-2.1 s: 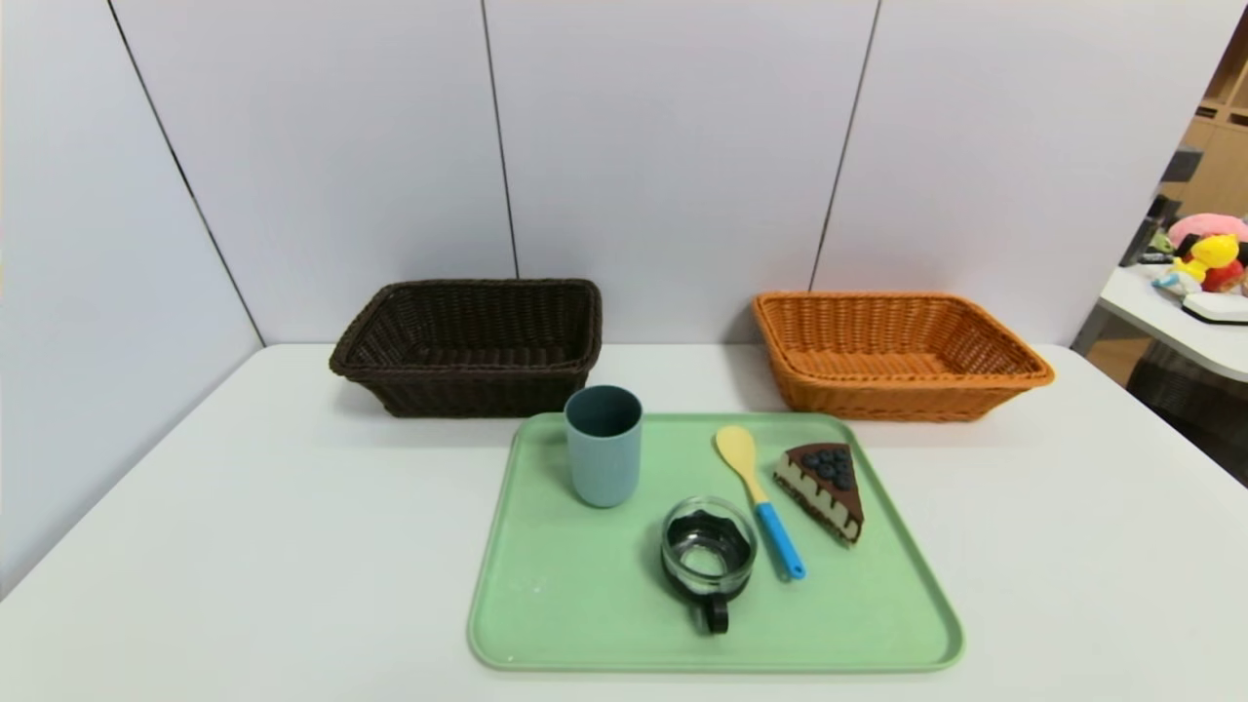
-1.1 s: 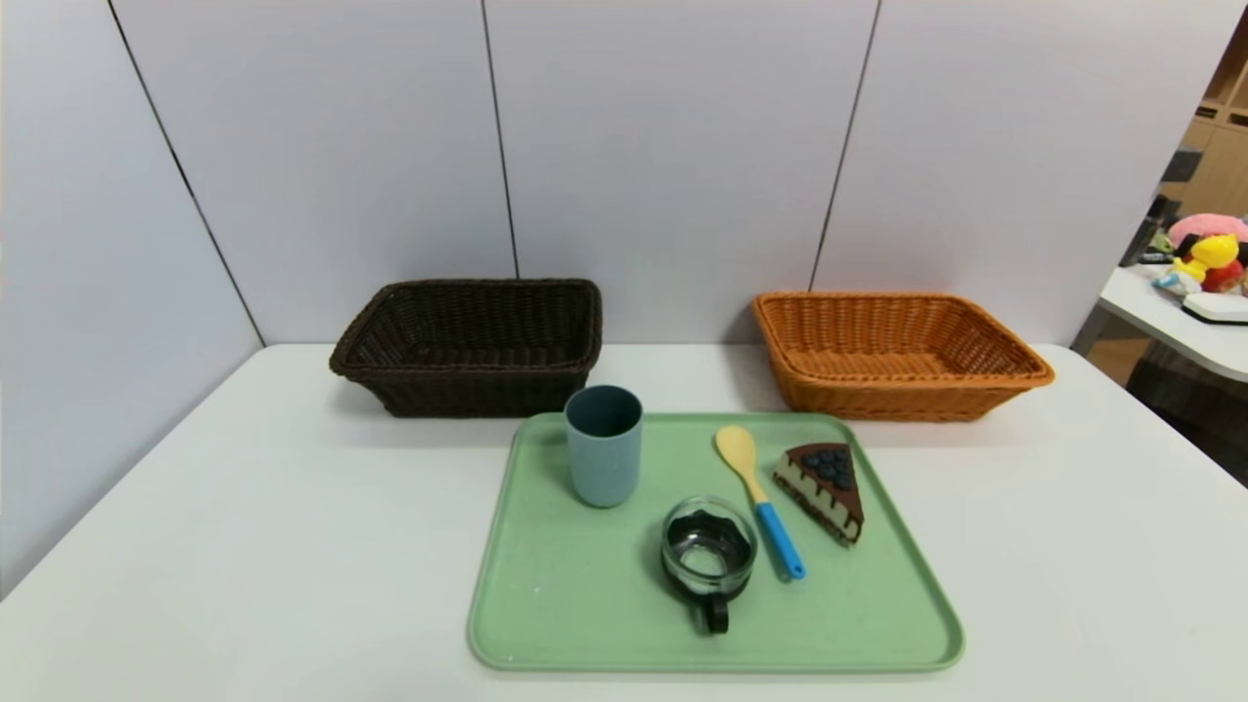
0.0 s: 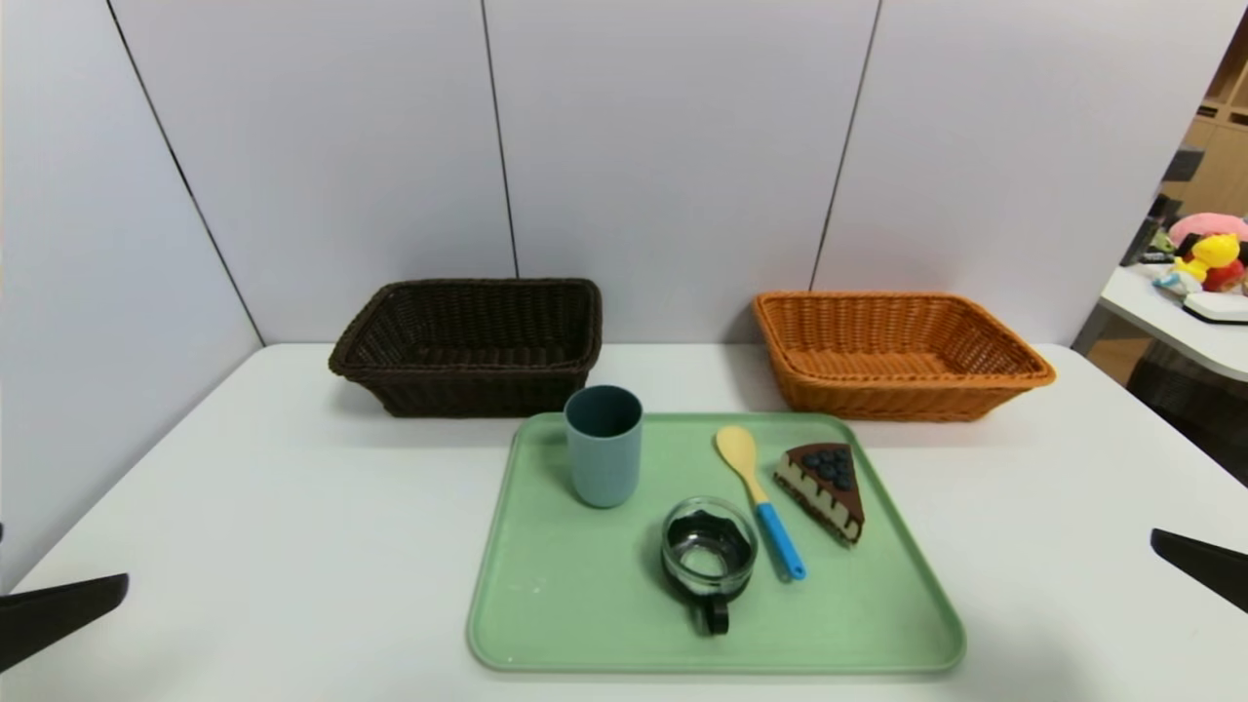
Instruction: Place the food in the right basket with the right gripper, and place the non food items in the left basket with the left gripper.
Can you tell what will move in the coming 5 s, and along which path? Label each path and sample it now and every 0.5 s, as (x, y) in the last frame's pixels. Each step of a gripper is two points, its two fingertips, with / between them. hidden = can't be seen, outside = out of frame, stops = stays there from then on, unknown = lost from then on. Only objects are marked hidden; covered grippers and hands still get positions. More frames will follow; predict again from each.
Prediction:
robot's left gripper: outside/(102, 582) (195, 515)/(289, 565) (331, 500)/(421, 548) (433, 480)/(524, 531) (513, 466)/(601, 524) (546, 462)/(626, 536) (548, 453)/(624, 514) (541, 437)/(613, 490) (561, 435)/(630, 485) (575, 433)/(643, 482) (593, 416)/(661, 464)
robot's right gripper: (1166, 526)/outside (1032, 548)/(1124, 519) (972, 499)/(1058, 477) (939, 499)/(1022, 478) (932, 501)/(1014, 478) (935, 510)/(1018, 486) (938, 509)/(1021, 485) stops

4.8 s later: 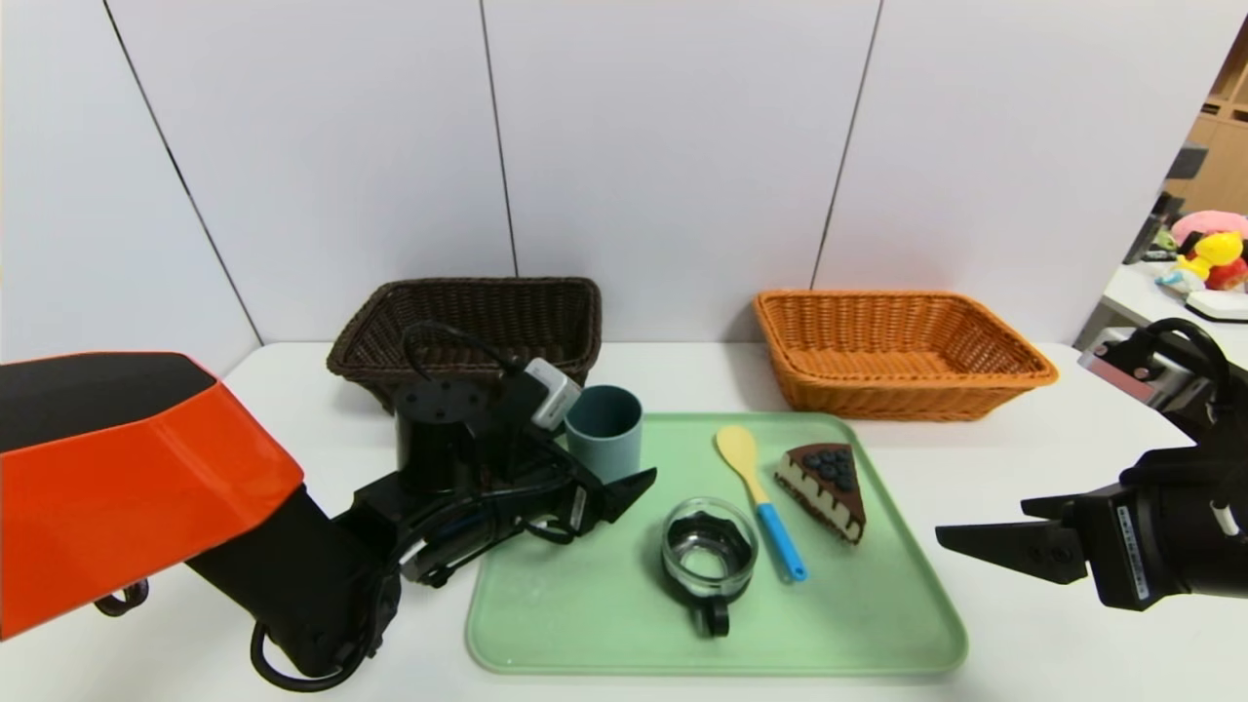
blue-grey cup: (603, 447) (603, 447) (608, 449) (599, 423) (548, 334) (478, 257) (447, 288) (442, 316) (447, 332) stops
robot's left gripper: (585, 420)/(652, 468) (597, 409)/(665, 457) (607, 415)/(654, 447) (599, 389)/(649, 422) (549, 294)/(605, 324) (469, 224)/(521, 242) (438, 262)/(483, 279) (436, 293)/(478, 308) (429, 292)/(481, 310) (396, 259)/(459, 279) (385, 259)/(458, 278)

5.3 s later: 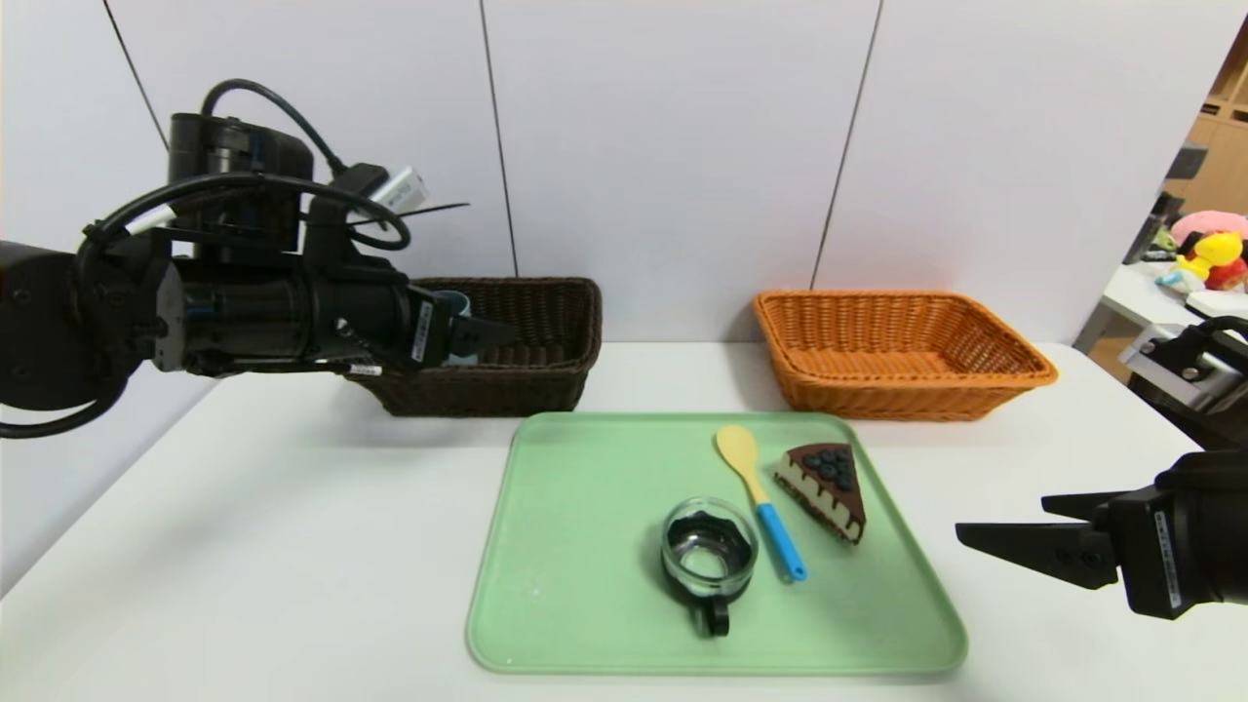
glass mug with black handle: (708, 558) (708, 558) (708, 558) (708, 558) (708, 558) (708, 558) (708, 558) (686, 526) (620, 430) (554, 334) (519, 276)
robot's left gripper: (433, 305)/(510, 332) (542, 401)/(638, 442) (588, 470)/(689, 519) (601, 478)/(701, 522) (597, 502)/(698, 540) (601, 508)/(703, 538) (600, 520)/(699, 548) (630, 525)/(670, 536) (635, 513)/(641, 515) (526, 328)/(532, 329) (477, 252)/(482, 253)
robot's right gripper: (963, 514)/(1042, 487) (967, 525)/(1046, 497) (970, 530)/(1050, 503) (971, 535)/(1051, 508) stops

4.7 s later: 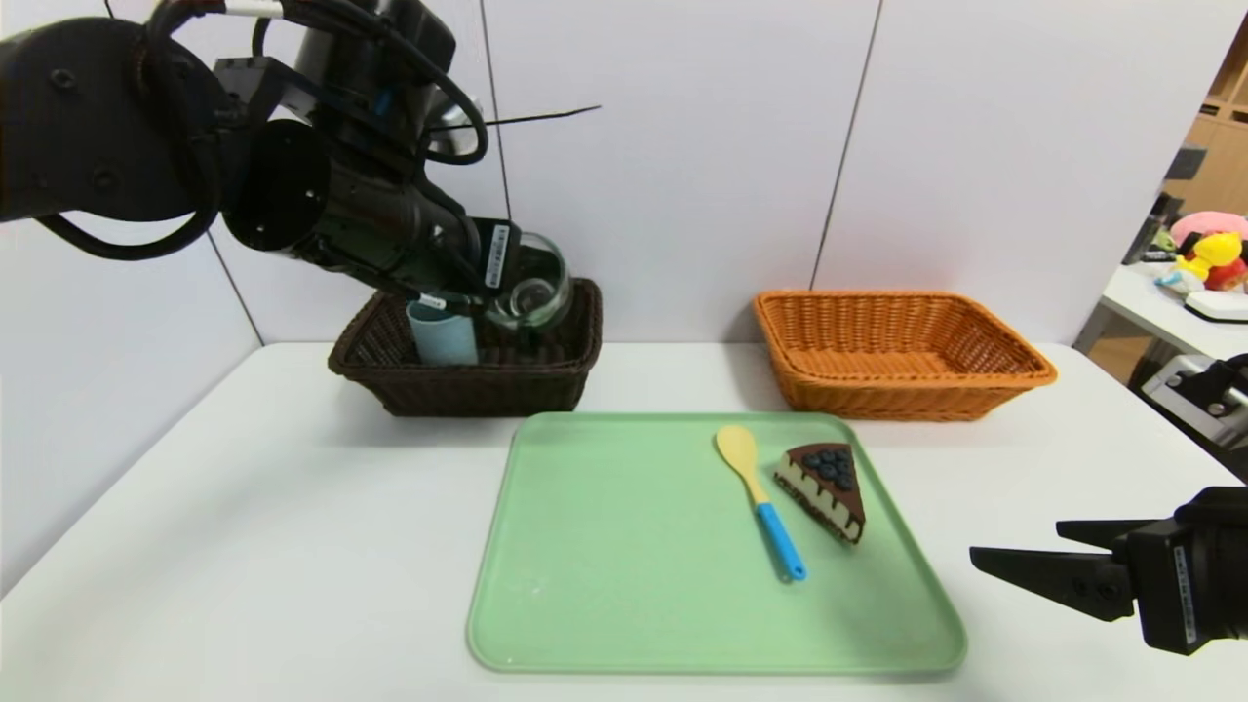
glass mug with black handle: (525, 287) (515, 271) (521, 330) (523, 345) (526, 361) hidden hidden hidden (527, 363) stops
robot's left gripper: (486, 273)/(492, 274) (486, 265)/(491, 265) (488, 296)/(505, 297) (465, 288)/(521, 292) (513, 267)/(601, 271) (621, 407)/(732, 424) (613, 455)/(727, 484) (509, 452)/(623, 492) (461, 446)/(569, 487) (477, 441)/(582, 485) (482, 435)/(587, 477)
robot's right gripper: (976, 538)/(1056, 512) (977, 542)/(1056, 515) (979, 542)/(1059, 515) (982, 543)/(1062, 516) (984, 542)/(1064, 514) (988, 542)/(1067, 513) (986, 539)/(1065, 511) (952, 510)/(1031, 486) (877, 486)/(955, 465) (819, 486)/(895, 462) (797, 489)/(870, 466)

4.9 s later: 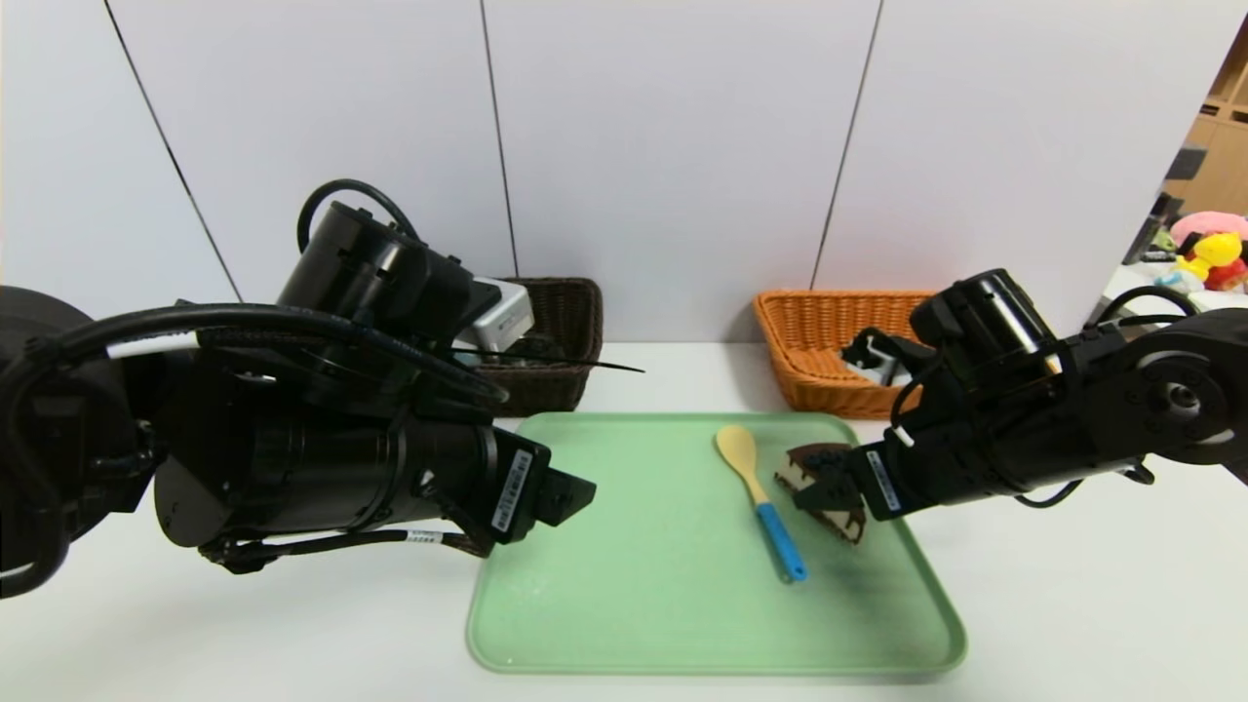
chocolate cake slice: (823, 487) (823, 487) (824, 486) (828, 477) (840, 443) (861, 387) (883, 331) (885, 303) (870, 313) (917, 345) (940, 357)
robot's left gripper: (480, 439)/(584, 482) (484, 434)/(588, 475) (496, 431)/(601, 471) (507, 428)/(611, 467) (512, 421)/(617, 461) (521, 415)/(626, 455) (531, 420)/(636, 462) (534, 422)/(639, 464) (535, 428)/(639, 471) (536, 426)/(641, 468) (555, 419)/(665, 464)
robot's right gripper: (800, 489)/(873, 465) (795, 491)/(868, 468) (803, 488)/(860, 470) (826, 487)/(836, 484) (842, 445)/(852, 442) (873, 334)/(885, 333) (894, 306)/(905, 306) (879, 310)/(889, 310) (867, 309)/(892, 309) (855, 307)/(909, 307) (879, 293)/(949, 295)

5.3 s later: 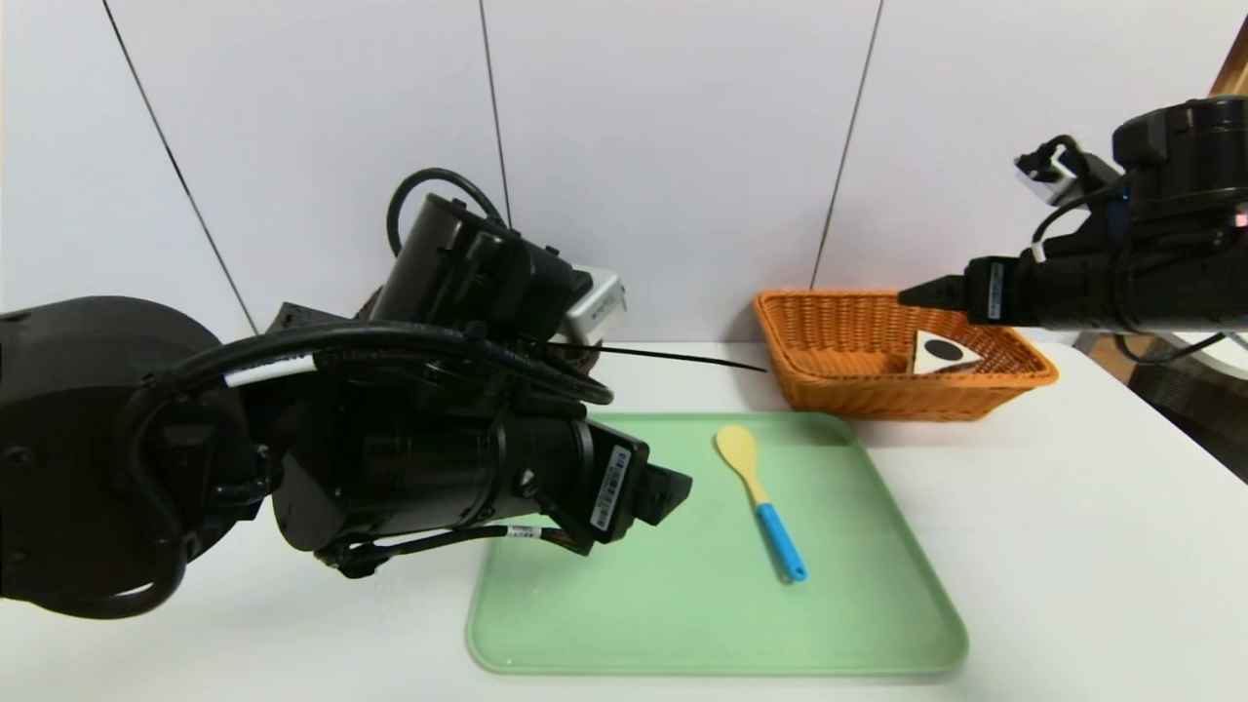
robot's left gripper: (571, 429)/(681, 476) (604, 425)/(714, 466) (651, 437)/(759, 476) (690, 444)/(796, 479) (686, 462)/(784, 490) (681, 484)/(777, 506) (685, 483)/(780, 504) (685, 485)/(779, 506) (709, 492)/(752, 503) (724, 493)/(731, 495) (670, 403)/(678, 405)
robot's right gripper: (908, 289)/(987, 291) (966, 364)/(1055, 362) (998, 452)/(1086, 440) (1005, 475)/(1094, 461) (1011, 495)/(1100, 479) (1014, 510)/(1103, 493) (1017, 517)/(1106, 499) (1016, 524)/(1103, 505) (1015, 520)/(1102, 501) stops

